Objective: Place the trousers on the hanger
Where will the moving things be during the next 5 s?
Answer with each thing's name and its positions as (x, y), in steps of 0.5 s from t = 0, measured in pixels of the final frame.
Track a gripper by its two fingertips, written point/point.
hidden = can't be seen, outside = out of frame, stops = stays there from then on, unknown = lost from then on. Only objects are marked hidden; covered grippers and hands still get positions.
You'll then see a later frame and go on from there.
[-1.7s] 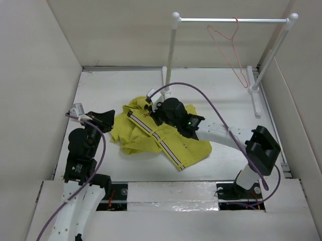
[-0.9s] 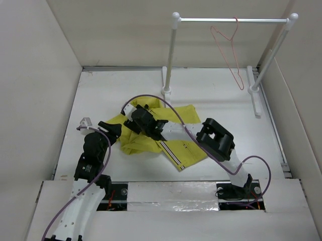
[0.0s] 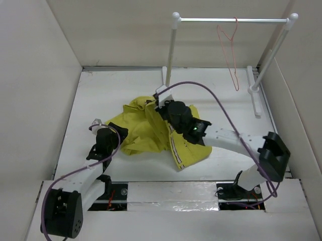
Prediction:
yellow-green trousers: (162, 131) (165, 128) (172, 133) (175, 129) (177, 127) (183, 125) (192, 120) (193, 119) (193, 118) (195, 118) (192, 114)
robot's left gripper: (119, 137)/(126, 129) (121, 124)/(122, 123) (104, 113)/(105, 112) (96, 109)/(97, 108) (59, 92)/(60, 90) (98, 72)/(99, 71) (101, 102)/(112, 90) (104, 133)/(112, 120) (107, 122)/(111, 114) (106, 115)/(107, 113) (74, 88)/(75, 86)
robot's right gripper: (160, 101)/(160, 101) (205, 100)/(205, 100) (241, 114)/(241, 114) (258, 114)/(258, 114) (250, 101)/(250, 101) (243, 109)/(243, 109) (244, 99)/(245, 99) (244, 96)/(244, 96) (245, 96)/(245, 96) (247, 96)/(247, 97) (262, 101)/(262, 101)

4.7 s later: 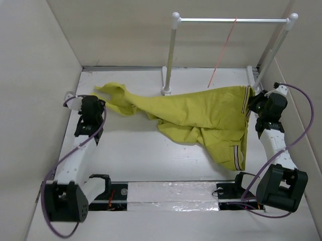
yellow-green trousers: (195, 117) (190, 112) (185, 124) (175, 130) (173, 131) (173, 131) (173, 131) (173, 131) (168, 126) stops
robot's left gripper: (97, 101)/(98, 99) (72, 95)/(73, 93) (75, 114)/(81, 107) (93, 103)/(100, 95) (102, 109)/(108, 102) (104, 106)/(109, 100) (98, 111)/(103, 104) (101, 101)/(102, 100) (75, 71)/(79, 67) (79, 83)/(86, 79) (162, 104)/(164, 103)
robot's right gripper: (251, 98)/(251, 98) (268, 101)/(268, 101) (253, 84)/(262, 90) (168, 130)/(172, 127) (155, 137)/(160, 132) (167, 129)/(172, 125) (171, 125)/(176, 121) (174, 125)/(179, 121) (175, 125)/(181, 121) (189, 116)/(189, 116) (233, 111)/(238, 113)

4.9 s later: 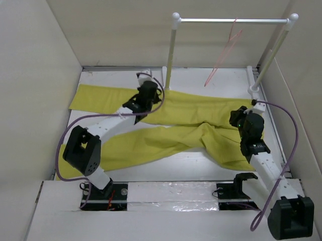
yellow-green trousers: (168, 128) (168, 128) (168, 128) (168, 128) (168, 128) (168, 127) (172, 124) (172, 125) (172, 125) (173, 124) (173, 122)
robot's left gripper: (154, 94)/(155, 93) (172, 123)/(177, 124) (166, 128)/(169, 129) (166, 127)/(168, 128) (165, 126)/(168, 127) (165, 126)/(167, 127) (151, 121)/(159, 122) (133, 127)/(142, 124) (115, 137)/(121, 131) (116, 144)/(121, 138) (121, 128)/(126, 122)
robot's right gripper: (230, 111)/(232, 111) (249, 108)/(256, 114) (256, 98)/(263, 106) (255, 98)/(263, 104) (256, 103)/(258, 105) (257, 103)/(257, 103) (262, 94)/(262, 94) (232, 94)/(235, 95) (171, 131)/(171, 131) (168, 133)/(168, 133) (182, 121)/(182, 121)

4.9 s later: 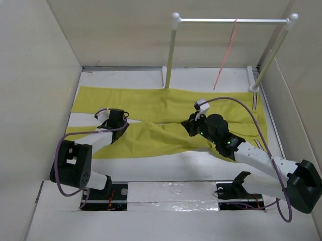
robot's left gripper: (121, 130)/(125, 125) (124, 115)/(129, 110) (97, 131)/(100, 124) (77, 152)/(78, 143) (71, 149)/(73, 141) (71, 145)/(71, 143) (77, 109)/(78, 107) (77, 102)/(79, 100) (98, 102)/(100, 102) (98, 106)/(100, 106) (97, 107)/(99, 107)
robot's right gripper: (181, 122)/(181, 122) (183, 123)/(183, 123) (181, 128)/(181, 128) (181, 128)/(181, 128) (181, 128)/(181, 128) (181, 128)/(181, 128) (182, 127)/(191, 122) (230, 124)/(230, 124) (263, 135)/(270, 147) (260, 135)/(266, 145) (257, 132)/(257, 132)

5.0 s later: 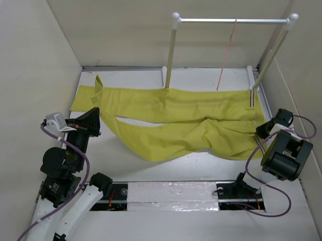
yellow-green trousers: (176, 119) (176, 119) (173, 118) (172, 116) (172, 116) (172, 116) (173, 116) (182, 127) (181, 127) (178, 119) (175, 113)
robot's left gripper: (97, 107)/(99, 107) (97, 108)/(99, 107) (93, 110)/(95, 110) (93, 110)/(95, 110) (95, 113)/(96, 113) (92, 114)/(94, 114) (88, 114)/(90, 114) (88, 115)/(89, 114) (75, 120)/(76, 119) (83, 111)/(85, 110) (67, 105)/(69, 104)
robot's right gripper: (257, 132)/(257, 132) (256, 116)/(261, 122) (242, 119)/(249, 128) (234, 107)/(243, 115) (251, 142)/(252, 143) (249, 137)/(253, 144) (253, 136)/(253, 136) (285, 136)/(285, 136) (286, 133)/(286, 133) (280, 94)/(280, 94) (272, 91)/(272, 91)

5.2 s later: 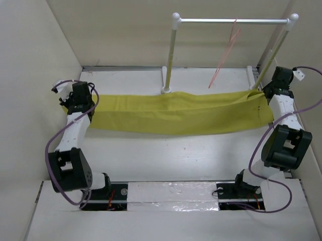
yellow-green trousers: (174, 112) (174, 110) (175, 108) (175, 108) (176, 108) (176, 108) (177, 108) (177, 107) (178, 113) (178, 123) (179, 130)
robot's left gripper: (69, 108)/(70, 107) (72, 100)/(73, 99) (75, 91)/(77, 90) (78, 95)/(85, 89) (89, 124)/(95, 116) (92, 124)/(97, 115) (95, 117)/(96, 115) (96, 114)/(97, 112) (91, 114)/(92, 113) (81, 119)/(83, 117) (92, 110)/(97, 105)
robot's right gripper: (272, 91)/(272, 91) (266, 88)/(266, 88) (261, 86)/(262, 87) (257, 78)/(265, 85) (211, 103)/(211, 103) (203, 99)/(209, 100) (226, 102)/(236, 109) (248, 114)/(252, 124) (251, 118)/(251, 118) (258, 129)/(260, 133) (268, 130)/(274, 145)

